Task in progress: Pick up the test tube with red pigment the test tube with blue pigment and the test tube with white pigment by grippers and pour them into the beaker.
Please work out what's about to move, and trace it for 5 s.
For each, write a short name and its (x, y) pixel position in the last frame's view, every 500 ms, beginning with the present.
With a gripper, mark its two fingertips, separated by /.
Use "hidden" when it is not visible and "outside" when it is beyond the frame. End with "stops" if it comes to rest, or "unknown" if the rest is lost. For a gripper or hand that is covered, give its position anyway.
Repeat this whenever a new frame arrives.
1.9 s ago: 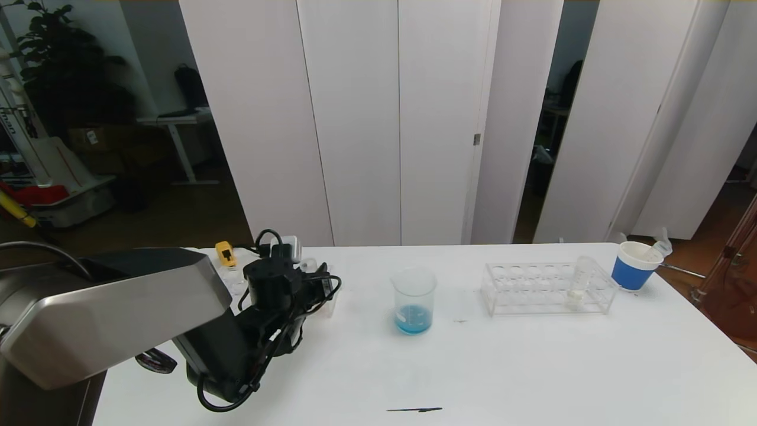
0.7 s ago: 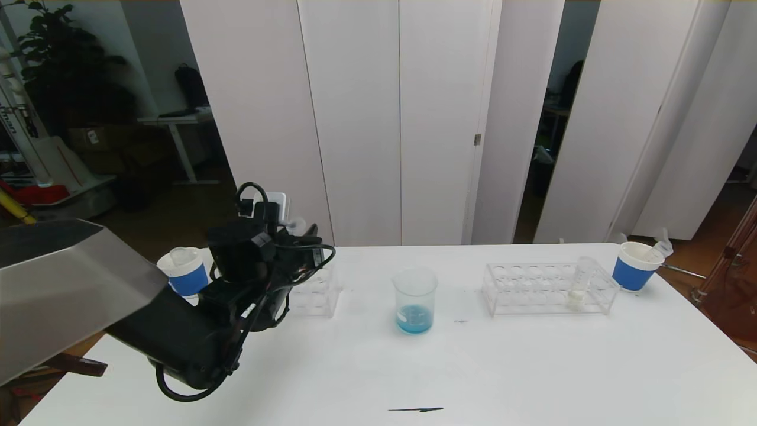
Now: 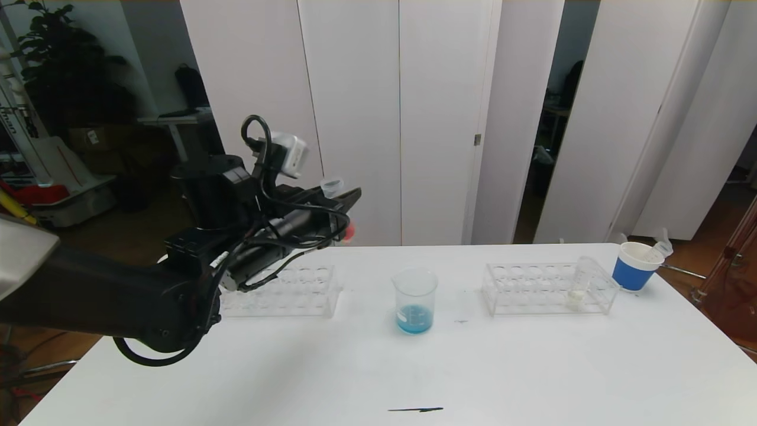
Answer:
test tube with red pigment: (339, 211) (368, 205) (378, 210) (381, 220) (385, 223) (387, 226) (389, 229) stops
left gripper: (360, 191)/(335, 189) (391, 188)/(367, 185) (404, 204)/(382, 194) (406, 223)/(390, 205) (406, 226)/(399, 206) (409, 229)/(403, 210) (410, 234)/(407, 216) (415, 237)/(414, 220) stops

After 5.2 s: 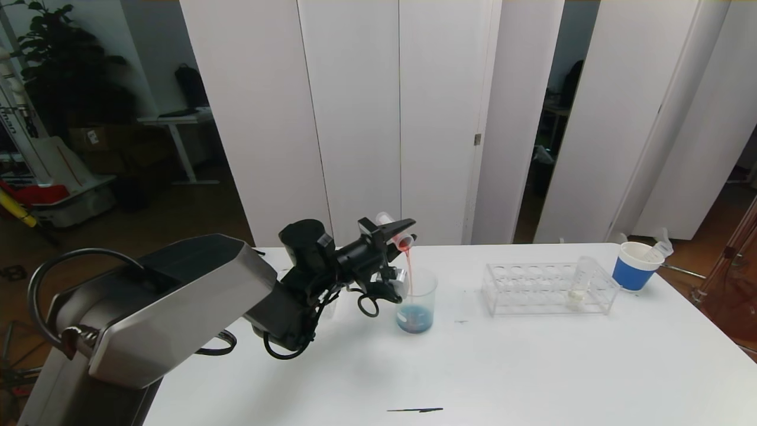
test tube with red pigment: (394, 232) (394, 233) (394, 233) (395, 233) (394, 232) (394, 230) (391, 226) (389, 221) (381, 220) (374, 218) (337, 209)
left gripper: (416, 237)/(415, 220) (415, 237)/(415, 221) (415, 237)/(415, 222) (415, 238)/(415, 222) (415, 237)/(415, 221) (415, 235)/(415, 220) (413, 229)/(411, 211) (411, 222)/(406, 203) (403, 216)/(392, 202) (395, 209)/(378, 201) (356, 197)/(337, 193)

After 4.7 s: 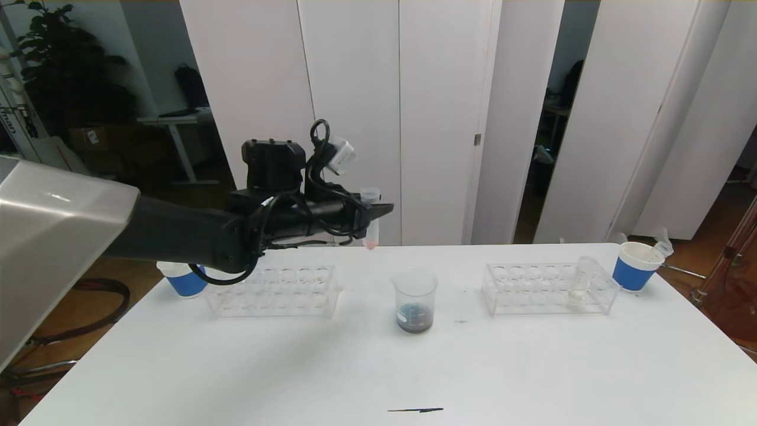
test tube with red pigment: (371, 218) (319, 204) (268, 194) (218, 205) (168, 215) (132, 226) (155, 240) (177, 254) (190, 263) stops
left gripper: (393, 207)/(374, 201) (338, 192)/(318, 188) (284, 181)/(263, 179) (234, 193)/(213, 191) (184, 205)/(162, 203) (148, 217)/(126, 215) (165, 230)/(146, 224) (182, 243)/(166, 233) (190, 249)/(179, 234) (184, 245)/(181, 225) (177, 241)/(184, 217)

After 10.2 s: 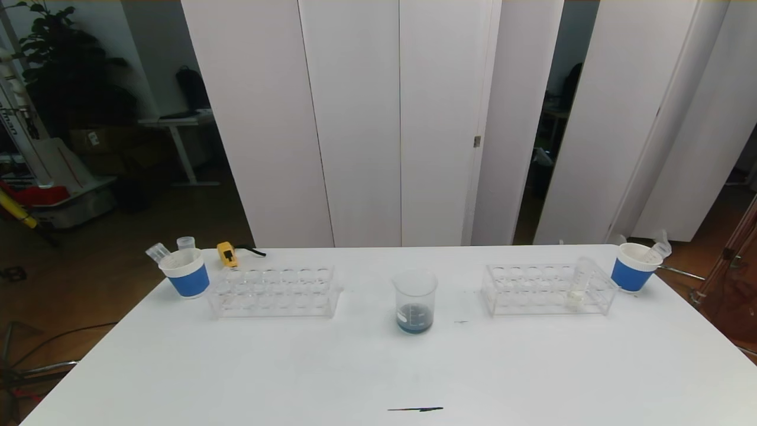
right gripper: outside (721, 169)/(756, 173) (660, 218)/(700, 220) (602, 267)/(648, 267) (580, 280)/(627, 280) (565, 274)/(613, 274) (554, 269)/(603, 269) (548, 270)/(597, 268) (547, 272)/(593, 268) (563, 268)/(587, 267) (565, 266)/(588, 266)

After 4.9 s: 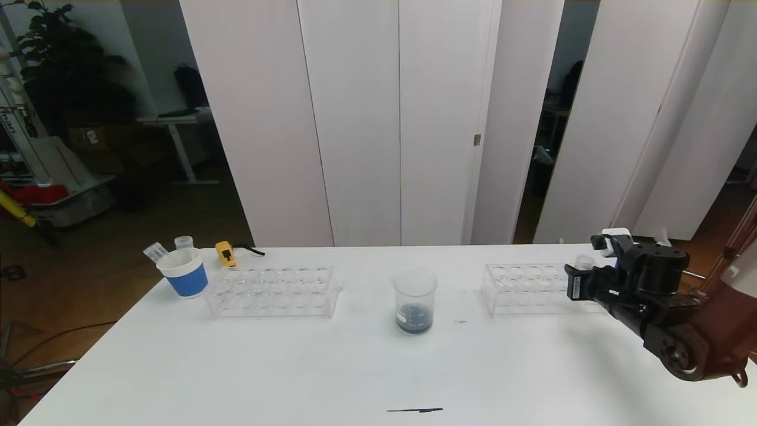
test tube with white pigment: (580, 282) (581, 273) (587, 242) (577, 206) (537, 192) (497, 179) (470, 183) (449, 196) (443, 203) (439, 208) (432, 217)
right gripper: (565, 266)/(588, 266) (567, 258)/(591, 257) (572, 226)/(596, 226) (561, 191)/(586, 191) (520, 180)/(544, 177) (480, 168)/(501, 163) (451, 176)/(471, 167) (430, 193)/(448, 179) (423, 202)/(439, 186) (422, 213)/(427, 194) (414, 224)/(418, 204)

